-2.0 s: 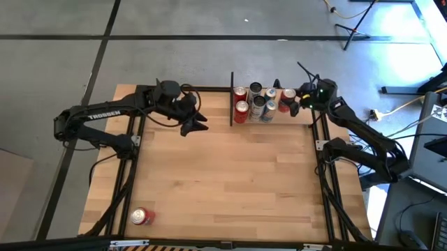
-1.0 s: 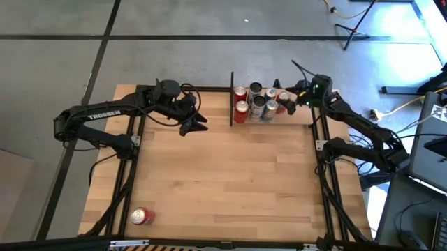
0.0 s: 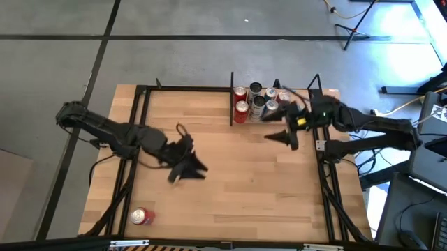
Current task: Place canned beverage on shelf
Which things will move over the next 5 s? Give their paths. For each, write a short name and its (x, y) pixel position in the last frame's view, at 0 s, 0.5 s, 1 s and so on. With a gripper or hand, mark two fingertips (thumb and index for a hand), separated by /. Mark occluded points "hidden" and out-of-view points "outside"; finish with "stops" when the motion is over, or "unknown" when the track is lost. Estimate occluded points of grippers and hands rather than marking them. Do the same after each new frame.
red soda can: (142, 216) (142, 216) (142, 216) (142, 216) (142, 216) (144, 216) (153, 213) (184, 196) (196, 194) (197, 200) (196, 202)
robot's left gripper: (209, 168)/(206, 175) (195, 195)/(181, 209) (166, 227)/(150, 242) (129, 214)/(130, 231) (134, 205)/(136, 225) (142, 206)/(144, 226) (150, 208)/(152, 221) (189, 185)/(190, 198) (199, 187)/(200, 201) (194, 193)/(193, 211) (178, 197)/(177, 216)
robot's right gripper: (264, 136)/(262, 120) (242, 179)/(241, 163) (220, 216)/(221, 197) (217, 216)/(219, 197) (220, 214)/(222, 195) (221, 213)/(223, 194) (221, 211)/(223, 191) (225, 206)/(228, 186) (229, 204)/(232, 185) (224, 208)/(226, 188) (198, 212)/(200, 194)

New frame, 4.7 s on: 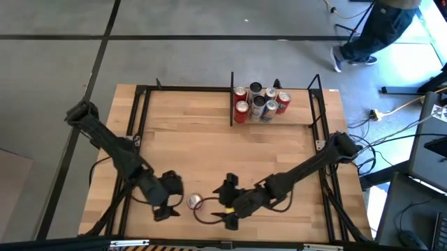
red soda can: (196, 202) (196, 202) (195, 201) (196, 201) (203, 201) (225, 190) (253, 168) (282, 142) (289, 121) (285, 116) (284, 113)
robot's left gripper: (183, 196)/(180, 215) (181, 195)/(182, 213) (185, 189)/(186, 206) (185, 189)/(186, 206) (178, 193)/(177, 210) (179, 190)/(179, 207) (183, 185)/(184, 201) (185, 181)/(187, 197) (188, 176)/(191, 191) stops
robot's right gripper: (212, 212)/(214, 192) (195, 212)/(196, 194) (191, 209)/(194, 191) (190, 207)/(192, 191) (197, 207)/(199, 192) (223, 194)/(225, 179) (247, 172)/(251, 159) (278, 141)/(286, 133) (285, 119)/(293, 113) (281, 112)/(289, 107) (281, 110)/(288, 105)

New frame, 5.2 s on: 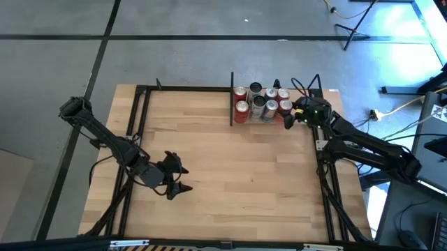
robot's left gripper: (189, 173)/(193, 188) (189, 173)/(193, 188) (197, 170)/(199, 184) (207, 136)/(208, 143) (186, 119)/(186, 119) (185, 124)/(185, 125) (178, 133)/(178, 134) (177, 135)/(177, 136) (173, 135)/(173, 136) (172, 139)/(172, 140) (177, 145)/(177, 145)
robot's right gripper: (279, 109)/(286, 103) (276, 111)/(287, 102) (281, 101)/(288, 91) (269, 115)/(271, 108) (269, 111)/(269, 111) (267, 111)/(267, 110) (270, 121)/(270, 120) (276, 132)/(276, 132) (284, 143)/(283, 142) stops

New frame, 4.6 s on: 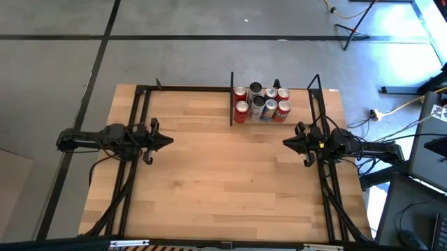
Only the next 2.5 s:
human hand: outside outside outside (427, 250)/(426, 243) (417, 246)/(420, 239) (410, 243)/(416, 236)

